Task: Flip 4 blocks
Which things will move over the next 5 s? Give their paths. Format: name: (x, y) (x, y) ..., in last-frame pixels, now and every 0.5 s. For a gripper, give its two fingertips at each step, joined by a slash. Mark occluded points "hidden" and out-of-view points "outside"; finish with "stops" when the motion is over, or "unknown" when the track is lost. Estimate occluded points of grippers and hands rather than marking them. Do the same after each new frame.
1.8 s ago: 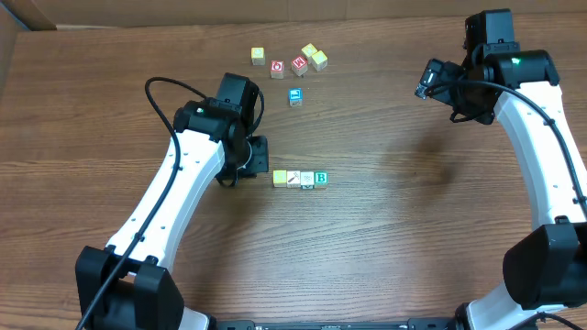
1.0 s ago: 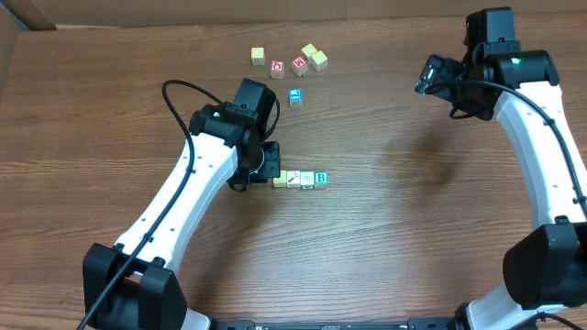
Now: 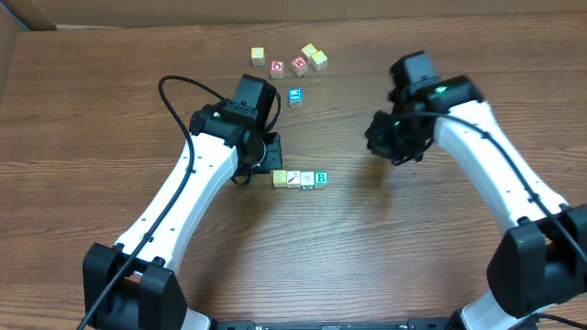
robot's left gripper: (264, 164)/(264, 164) (262, 161)/(262, 161) (256, 174)/(256, 174) (261, 179)/(261, 179) (261, 179)/(261, 179) (263, 179)/(263, 179) (265, 178)/(265, 178) (267, 177)/(267, 177) (271, 177)/(271, 177) (273, 176)/(273, 176) (275, 174)/(275, 174)
robot's right gripper: (372, 153)/(372, 153) (352, 162)/(352, 162) (352, 169)/(352, 169) (350, 177)/(350, 177) (341, 173)/(341, 173) (335, 177)/(335, 177) (332, 179)/(332, 179) (332, 178)/(332, 179) (331, 179)/(331, 179) (332, 181)/(332, 181) (333, 186)/(333, 186)

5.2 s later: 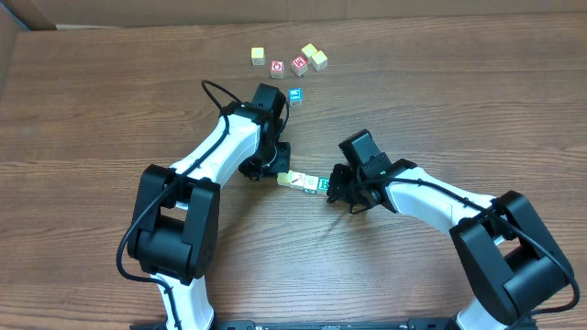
green letter B block: (324, 186) (324, 189) (324, 190) (325, 190) (324, 190) (323, 190) (319, 192) (316, 193) (314, 194) (314, 194) hidden
robot's left gripper: (275, 174)/(275, 174) (276, 173)/(276, 173) (276, 173)/(276, 173) (275, 174)/(275, 174) (275, 174)/(275, 174) (275, 174)/(275, 174) (273, 173)/(273, 173) (274, 168)/(274, 168) (275, 165)/(275, 165) (278, 161)/(278, 161) (282, 157)/(282, 157)
robot's right gripper: (333, 189)/(333, 189) (333, 192)/(333, 192) (344, 194)/(344, 194) (343, 196)/(343, 196) (334, 194)/(334, 194) (334, 191)/(334, 191) (328, 196)/(328, 196) (326, 197)/(326, 197) (325, 198)/(325, 198) (322, 202)/(322, 202) (310, 212)/(310, 212)

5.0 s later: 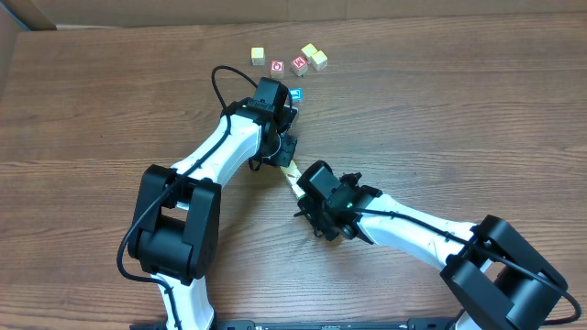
robot's left gripper: (282, 157)/(282, 157) (284, 155)/(284, 155) (285, 155)/(285, 155) (288, 153)/(288, 153) (288, 153)/(288, 153) (285, 135)/(285, 135) (272, 115)/(272, 115) (210, 131)/(217, 129) (184, 144)/(226, 128) stops
robot's right gripper: (310, 212)/(310, 212) (307, 212)/(307, 212) (299, 214)/(299, 214) (290, 214)/(290, 214) (291, 215)/(291, 215) (288, 218)/(288, 218) (311, 185)/(311, 185) (375, 163)/(396, 168) (377, 158)/(419, 164) stops

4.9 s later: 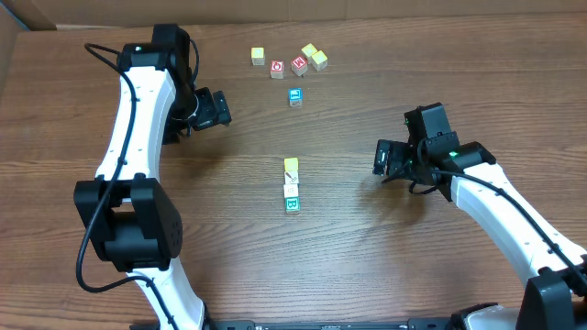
robot's right gripper: (377, 158)/(419, 164) (377, 158)/(420, 164) (382, 145)/(426, 151) (417, 136)/(467, 138) (474, 183)/(526, 174) (476, 231)/(528, 230) (488, 219)/(540, 220) (505, 196)/(559, 180) (442, 180)/(491, 172) (424, 189)/(472, 182) (424, 190)/(472, 182)

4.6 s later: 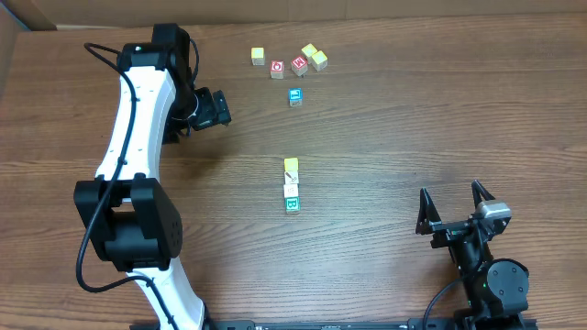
robot's left gripper: (183, 140)/(225, 124) (183, 140)/(225, 124) (183, 140)/(225, 124) (183, 140)/(225, 124) (183, 140)/(225, 124) (152, 117)/(202, 98) (130, 190)/(190, 172) (144, 237)/(201, 222) (170, 208)/(218, 199) (149, 160)/(207, 168) (159, 176)/(214, 186)

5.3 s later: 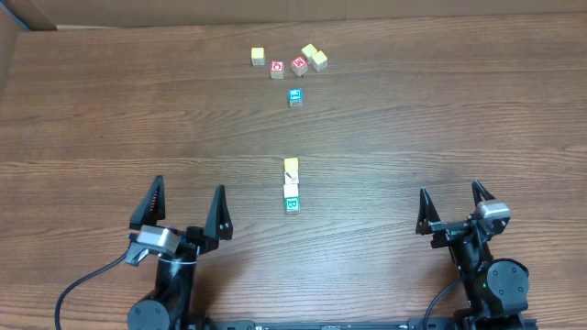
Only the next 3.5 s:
robot's left gripper: (166, 177)/(217, 185) (181, 189)/(227, 191) stops

